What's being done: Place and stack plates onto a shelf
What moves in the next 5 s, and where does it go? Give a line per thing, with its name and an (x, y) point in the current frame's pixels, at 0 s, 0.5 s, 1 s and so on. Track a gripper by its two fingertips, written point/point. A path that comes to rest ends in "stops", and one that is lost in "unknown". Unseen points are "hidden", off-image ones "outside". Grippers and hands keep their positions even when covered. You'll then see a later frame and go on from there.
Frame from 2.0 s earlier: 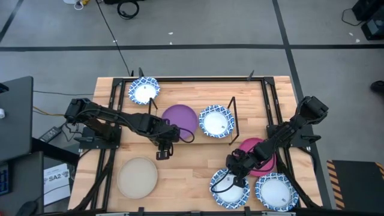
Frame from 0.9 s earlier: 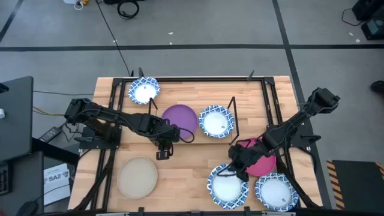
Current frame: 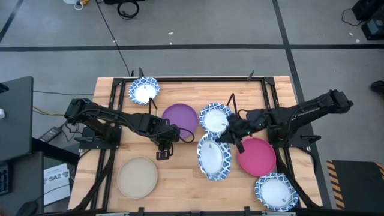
blue patterned paper plate: (214, 157) (211, 130) (212, 119) (214, 111) (214, 114) (214, 115) (214, 120) stops
robot's left gripper: (171, 142)/(171, 146) (171, 142)/(171, 146) (171, 142)/(171, 146) (171, 142)/(171, 146) (171, 142)/(171, 146) (171, 142)/(171, 146) (171, 142)/(171, 146) (171, 142)/(171, 146) (171, 142)/(171, 146) (170, 145)/(170, 149) (165, 159)/(164, 163)
robot's right gripper: (215, 140)/(215, 140) (214, 115)/(214, 115) (217, 96)/(217, 95) (218, 100)/(218, 99) (218, 103)/(218, 103) (218, 103)/(218, 103) (217, 105)/(218, 101) stops

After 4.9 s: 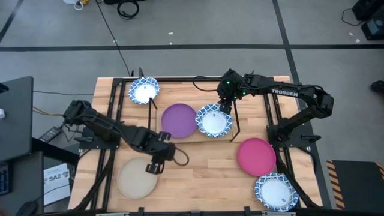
beige plate: (137, 178) (137, 178) (137, 178) (137, 178) (137, 179) (148, 182) (159, 184) (174, 170) (184, 138) (182, 116) (178, 116)
robot's left gripper: (167, 155)/(166, 159) (159, 165)/(157, 169) (157, 165)/(155, 169) (155, 164)/(152, 168) (154, 165)/(153, 166) (156, 167)/(156, 167) (167, 167)/(166, 168) (182, 146)/(182, 147) (185, 115)/(185, 115) (180, 96)/(180, 96) (174, 97)/(174, 97)
robot's right gripper: (218, 104)/(219, 99) (218, 104)/(219, 99) (218, 103)/(219, 99) (218, 103)/(219, 99) (218, 103)/(219, 99) (218, 103)/(219, 99) (218, 103)/(219, 99) (222, 100)/(223, 96) (224, 116)/(224, 111) (225, 131)/(224, 125) (225, 135)/(223, 129)

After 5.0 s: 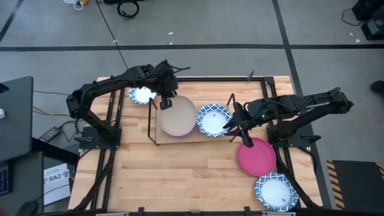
robot's left gripper: (174, 97)/(174, 97) (175, 100)/(175, 100) (173, 102)/(173, 103) (174, 101)/(174, 102) (173, 99)/(174, 101) (173, 98)/(174, 103) (175, 101)/(176, 107) (177, 107)/(178, 113) (179, 113)/(179, 119) stops
robot's right gripper: (225, 135)/(223, 129) (225, 135)/(223, 129) (225, 135)/(223, 129) (225, 135)/(223, 129) (225, 135)/(223, 129) (225, 135)/(223, 129) (225, 136)/(223, 129) (229, 140)/(228, 134) (248, 138)/(248, 132) (253, 136)/(254, 130) (253, 142)/(254, 137)

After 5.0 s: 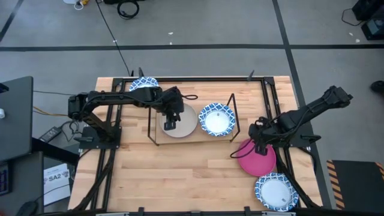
pink plate: (256, 157) (256, 157) (256, 156) (256, 156) (255, 156) (255, 156) (254, 157) (247, 158) (244, 160) (242, 163) (240, 166)
robot's left gripper: (179, 113)/(179, 119) (181, 113)/(181, 119) (181, 112)/(181, 119) (181, 112)/(181, 119) (181, 112)/(181, 119) (181, 112)/(181, 119) (181, 112)/(181, 119) (181, 112)/(181, 119) (183, 115)/(183, 121) (187, 123)/(186, 130) (194, 134)/(192, 141)
robot's right gripper: (253, 142)/(254, 137) (253, 143)/(254, 137) (253, 142)/(254, 137) (249, 141)/(250, 136) (246, 140)/(247, 135) (244, 140)/(244, 135) (245, 142)/(246, 137) (245, 142)/(246, 139) (246, 146)/(246, 144) (243, 148)/(243, 146) (241, 149)/(242, 148)

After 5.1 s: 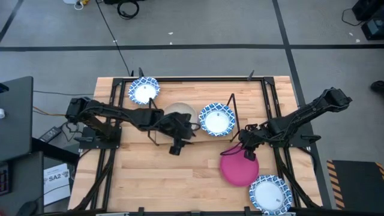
pink plate: (239, 166) (239, 166) (238, 166) (237, 166) (234, 166) (230, 167) (229, 168) (229, 169) (230, 172) stops
robot's left gripper: (196, 137)/(194, 144) (203, 150)/(200, 158) (213, 159)/(210, 166) (218, 158)/(214, 164) (218, 162)/(214, 167) (214, 166)/(210, 171) (213, 166)/(208, 171) (211, 168)/(209, 170) stops
robot's right gripper: (241, 149)/(242, 148) (241, 149)/(241, 148) (241, 149)/(241, 148) (240, 149)/(240, 148) (238, 149)/(238, 149) (236, 151)/(237, 150) (236, 154)/(237, 153) (236, 154)/(237, 153) (238, 157)/(238, 157) stops

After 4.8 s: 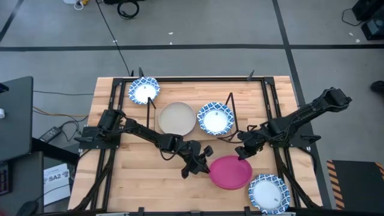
robot's left gripper: (211, 171)/(209, 172) (212, 170)/(209, 173) (211, 173)/(208, 176) (209, 175)/(209, 176) (209, 175)/(209, 176) (210, 175)/(210, 175) (210, 175)/(210, 175) (210, 175)/(210, 175) (210, 175)/(210, 175) (210, 172)/(210, 172) (207, 162)/(207, 162)

